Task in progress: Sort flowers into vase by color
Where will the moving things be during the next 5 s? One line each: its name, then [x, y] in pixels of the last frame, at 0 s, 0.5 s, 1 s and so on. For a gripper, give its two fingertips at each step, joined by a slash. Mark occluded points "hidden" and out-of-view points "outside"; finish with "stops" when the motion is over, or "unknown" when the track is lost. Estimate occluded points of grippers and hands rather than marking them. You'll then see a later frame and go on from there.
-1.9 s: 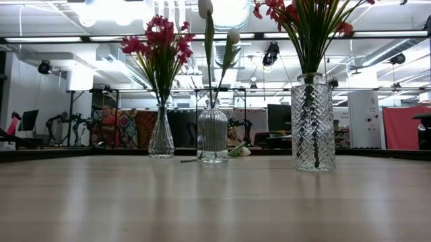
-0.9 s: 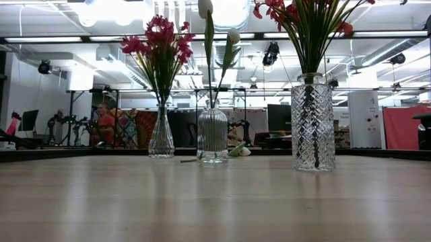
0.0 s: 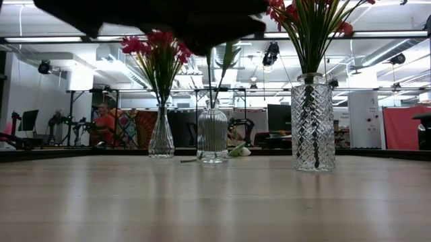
red flower bunch with dark stem: hidden [369, 0] [374, 0] [378, 0] [381, 0] [374, 0] [371, 0] [343, 0] [324, 11] [318, 39] [317, 52]
robot's left gripper: [265, 23]/[268, 6] [268, 72]/[276, 58] [269, 99]/[286, 88] [293, 126]/[317, 120] [304, 118]/[330, 113] [308, 114]/[329, 110] [307, 115]/[327, 111] [307, 116]/[326, 112] [307, 117]/[326, 115] stops
robot's right gripper: outside outside outside outside outside outside outside outside outside outside [296, 1]/[296, 1]

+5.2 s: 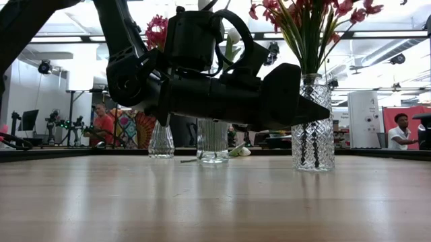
robot's right gripper: [296, 1]/[296, 1] [293, 7]/[293, 8] [293, 9]/[293, 10] [287, 24]/[287, 24] [286, 17]/[286, 18] [285, 12]/[286, 20] outside/[292, 8] outside outside outside outside

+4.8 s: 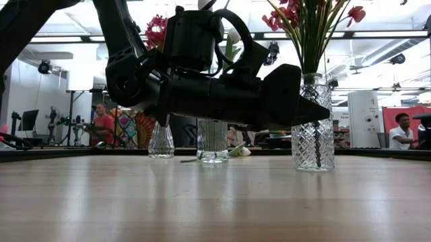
robot's right gripper: outside [288, 5]/[289, 7] [287, 11]/[287, 13] [288, 13]/[289, 15] [291, 27]/[292, 29] [293, 33]/[293, 34] [293, 28]/[295, 34] outside/[299, 11] [316, 7]/[314, 20] [310, 19]/[309, 27] [305, 16]/[304, 16]

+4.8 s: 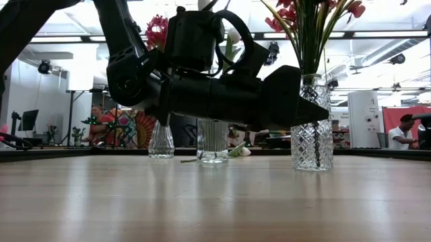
robot's right gripper: [305, 16]/[305, 19] [301, 19]/[301, 19] [300, 24]/[300, 25] [301, 28]/[301, 29] [303, 37]/[303, 37] [306, 42]/[306, 42] [305, 44]/[305, 44] [306, 50]/[306, 51] [301, 38]/[301, 38] [298, 28]/[298, 33] [308, 23]/[305, 30]

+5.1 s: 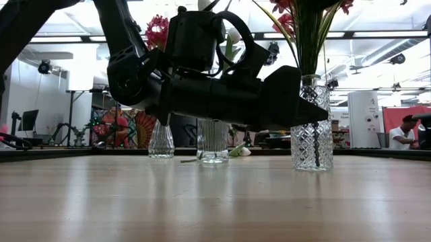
robot's right gripper: [306, 25]/[303, 30] [293, 39]/[293, 40] [292, 39]/[292, 39] [288, 45]/[289, 45] [294, 40]/[294, 40] [301, 45]/[301, 45] [298, 53]/[298, 53] [296, 45]/[297, 46] [299, 33]/[300, 38] [299, 25]/[300, 28] [296, 14]/[296, 14]

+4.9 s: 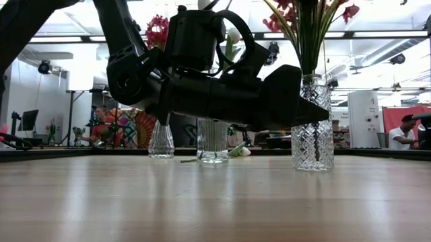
robot's right gripper: [297, 17]/[297, 17] [300, 17]/[300, 17] [297, 20]/[297, 20] [300, 15]/[300, 16] [297, 25]/[297, 26] [291, 38]/[291, 38] [286, 38]/[286, 38] [284, 42]/[284, 42] [286, 28]/[287, 30] outside/[286, 8] outside

